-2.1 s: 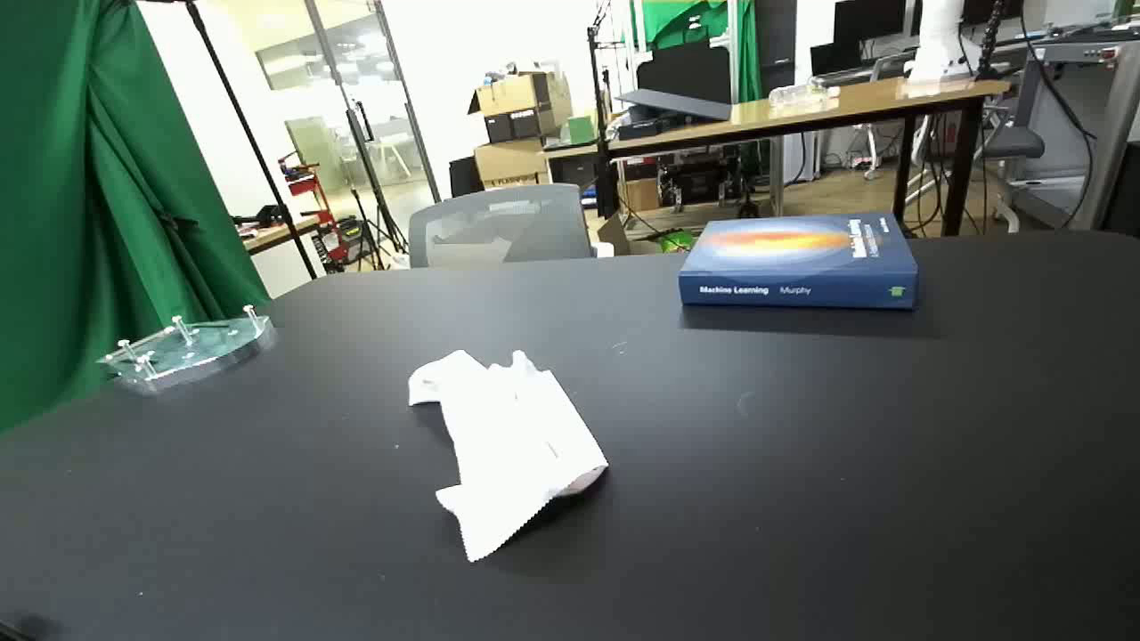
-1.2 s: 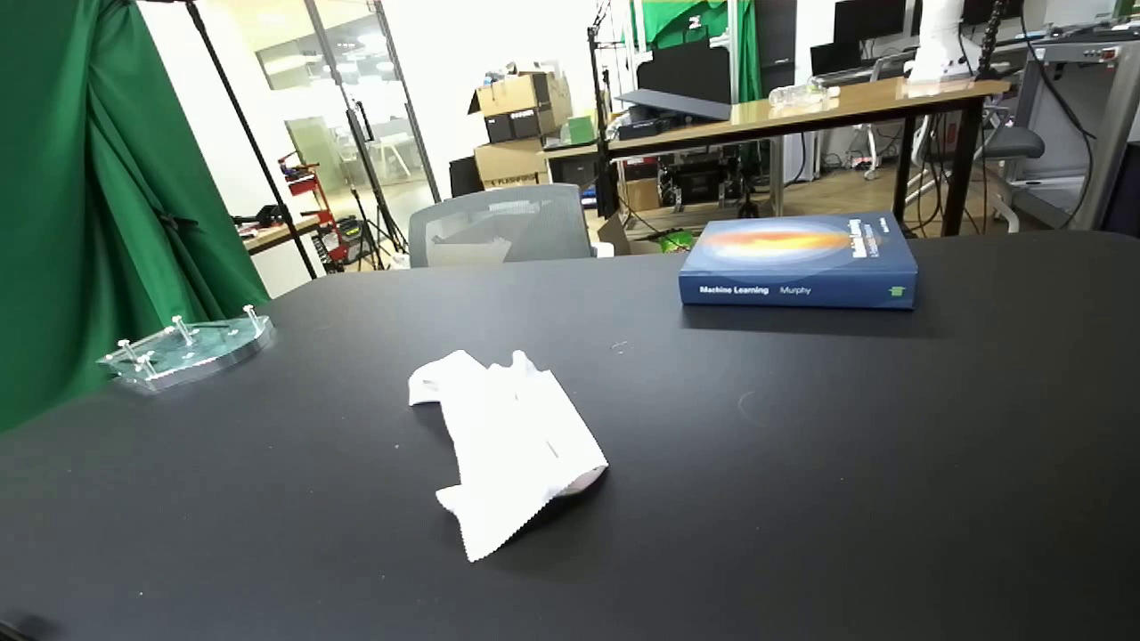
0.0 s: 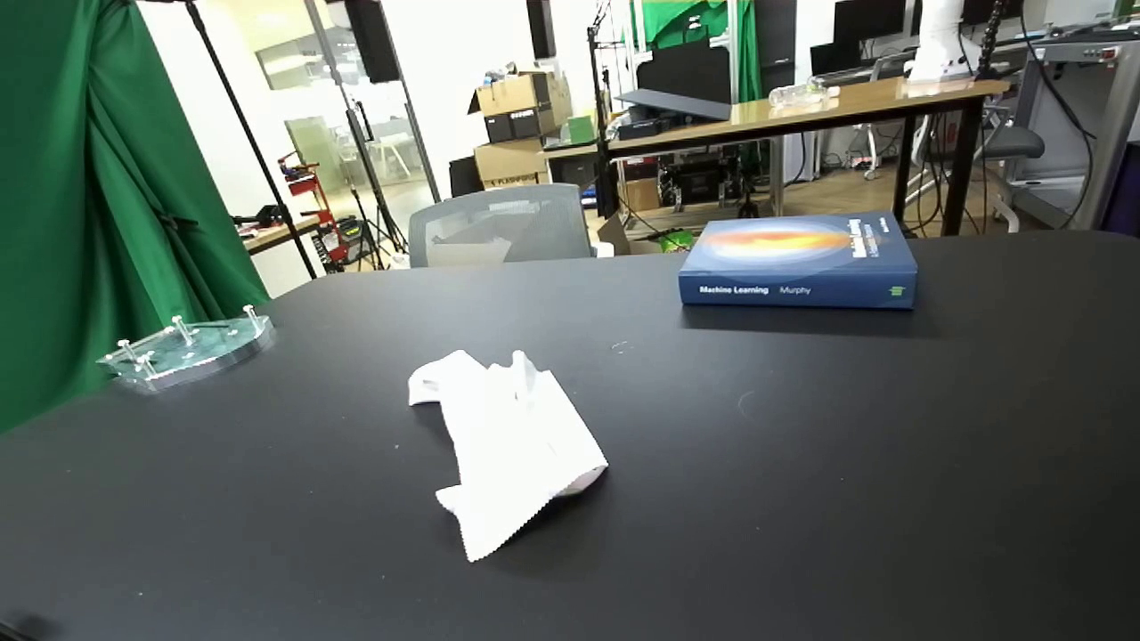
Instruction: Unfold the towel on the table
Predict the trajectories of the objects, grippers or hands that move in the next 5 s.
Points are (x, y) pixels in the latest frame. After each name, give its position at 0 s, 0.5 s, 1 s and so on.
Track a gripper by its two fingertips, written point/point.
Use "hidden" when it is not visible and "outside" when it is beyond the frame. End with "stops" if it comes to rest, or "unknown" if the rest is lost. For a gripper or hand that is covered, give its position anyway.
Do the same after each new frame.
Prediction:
white towel: (509, 445) (509, 445) (509, 445) (509, 445) (509, 445) (509, 445) (509, 445) (509, 445) (509, 445) (499, 438) (468, 390)
gripper: (544, 57)/(395, 80) (586, 67)/(446, 103) (570, 219)/(453, 248) (558, 309)/(445, 329) (590, 293)/(486, 326) (593, 316)/(501, 349) (580, 332)/(496, 359) (576, 346)/(510, 363) (550, 360)/(526, 366) (497, 357)/(495, 357) (433, 285)/(432, 285)

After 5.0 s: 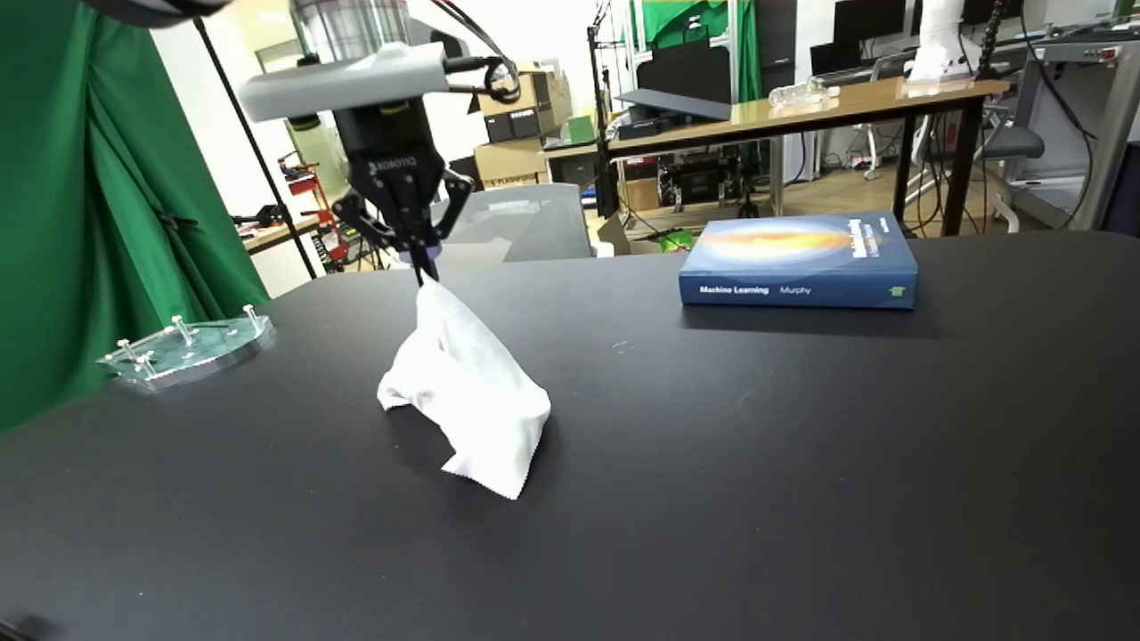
white towel: (468, 390) (397, 355) (347, 354) (400, 368) (465, 413) (485, 423) (489, 429) stops
gripper: (433, 285)/(432, 285) (307, 223)/(305, 223) (287, 197)/(285, 197) (372, 224)/(371, 224) (501, 272)/(499, 272) (576, 300)/(575, 300) (610, 320)/(579, 318) (547, 294)/(480, 296) (471, 332)/(396, 331) (435, 375)/(357, 372) (447, 408)/(366, 404)

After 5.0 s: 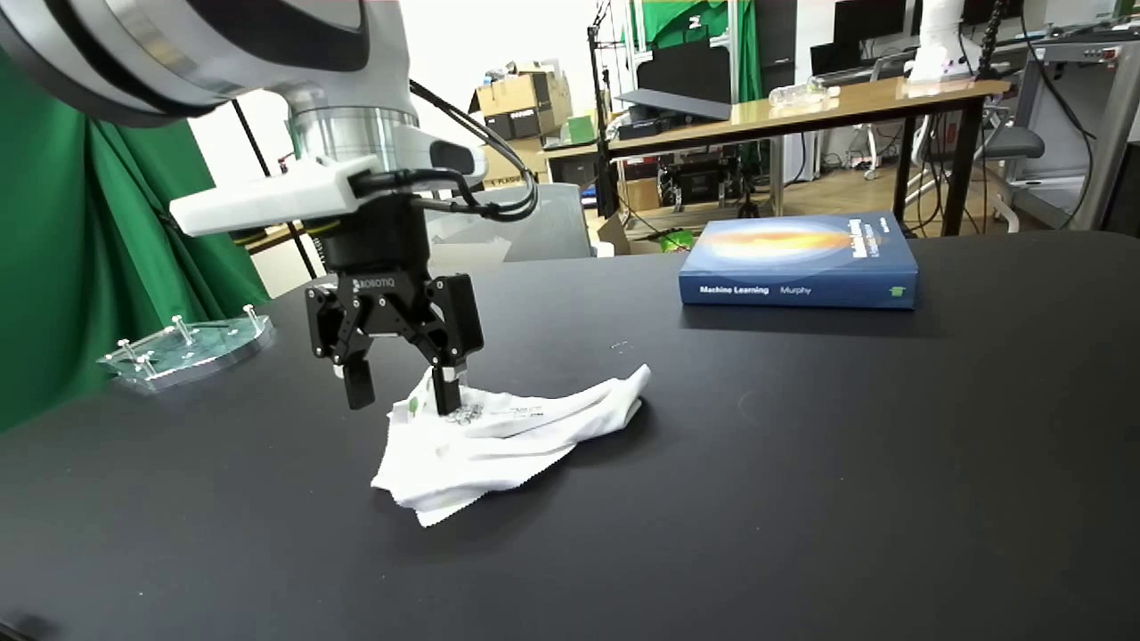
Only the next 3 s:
white towel: (490, 438) (490, 438) (490, 438) (494, 431) (499, 415) (528, 403) (533, 408)
gripper: (447, 408)/(366, 404) (444, 438)/(399, 436) (433, 433)/(432, 433) (463, 388)/(462, 389) (522, 292)/(522, 293) (584, 284)/(583, 285) (602, 291)/(569, 302)

